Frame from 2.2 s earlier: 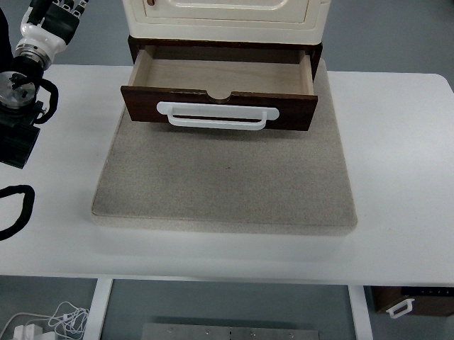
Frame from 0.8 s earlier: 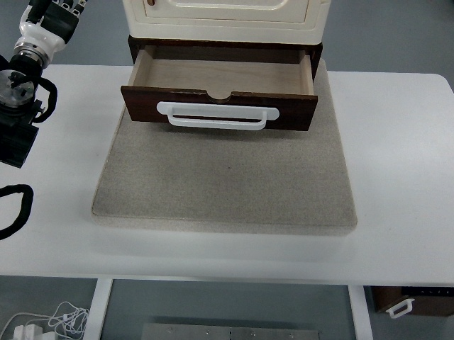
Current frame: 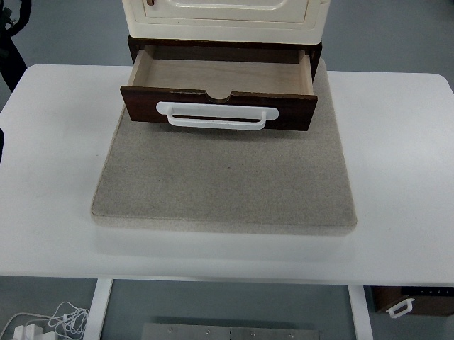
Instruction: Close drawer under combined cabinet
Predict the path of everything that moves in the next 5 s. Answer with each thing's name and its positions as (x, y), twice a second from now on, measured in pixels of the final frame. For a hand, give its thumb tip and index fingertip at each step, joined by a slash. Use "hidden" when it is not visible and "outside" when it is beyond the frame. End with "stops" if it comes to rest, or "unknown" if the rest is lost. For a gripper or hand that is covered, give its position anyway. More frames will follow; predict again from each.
dark wooden drawer with white handle: (221, 89) (221, 89) (221, 89) (221, 89) (221, 89) (221, 89) (221, 89) (221, 89) (221, 87) (222, 83) (222, 80)
black and white five-fingered robot hand: outside outside outside outside (305, 70)/(374, 22) (280, 182)/(352, 116) (224, 233)/(286, 194) (201, 225)/(252, 193) (200, 209)/(246, 178) (202, 193)/(244, 161) (203, 176)/(242, 144)

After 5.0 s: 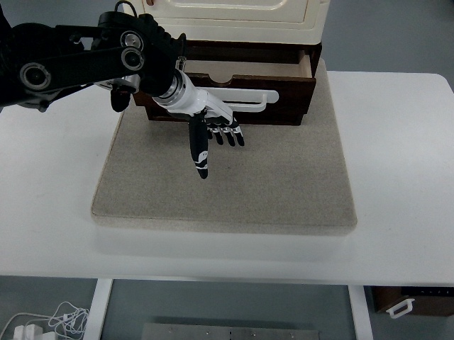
dark wooden drawer with white handle: (222, 80) (223, 75) (223, 71) stops
black and white five-fingered robot hand: (204, 177)/(243, 145) (201, 158)/(235, 125) (199, 145)/(231, 111) (195, 141)/(225, 107) (194, 136)/(224, 101) (237, 108)/(275, 62) (282, 78)/(328, 21) outside outside outside outside

